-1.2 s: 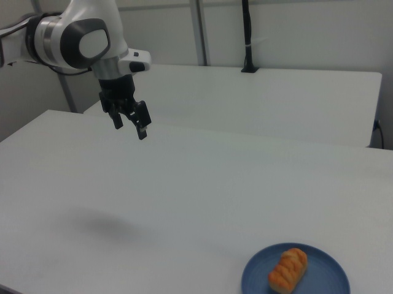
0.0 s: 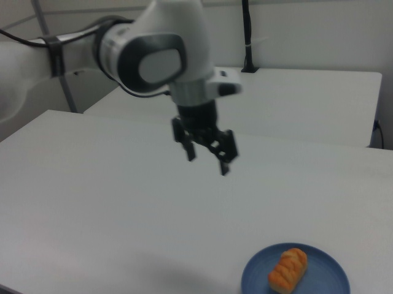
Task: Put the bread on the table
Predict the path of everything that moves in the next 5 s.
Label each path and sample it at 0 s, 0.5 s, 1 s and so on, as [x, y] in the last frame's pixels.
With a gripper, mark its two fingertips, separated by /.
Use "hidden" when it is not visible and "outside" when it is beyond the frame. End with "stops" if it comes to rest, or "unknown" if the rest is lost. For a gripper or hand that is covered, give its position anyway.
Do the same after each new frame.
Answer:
golden bread roll: [288, 271] [288, 271] [288, 271] [288, 271] [290, 270] [293, 270] [262, 239] [218, 196] [173, 154] [161, 150] [161, 160]
gripper: [225, 172]/[195, 160] [295, 224]/[260, 209] [312, 273]/[276, 255] [305, 279]/[272, 261] [297, 278]/[279, 269] [294, 276]/[288, 274] [285, 236]/[280, 235] [232, 163]/[228, 162] [174, 143]/[171, 143] [156, 151]/[154, 151] [159, 160]/[155, 159]

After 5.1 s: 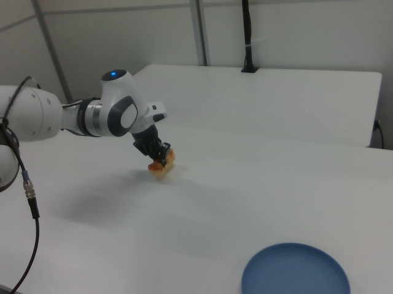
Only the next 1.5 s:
golden bread roll: [161, 163] [167, 165] stops
gripper: [162, 164]/[157, 162] [168, 166]/[152, 162] [170, 164]/[149, 159] [169, 145]/[147, 140]

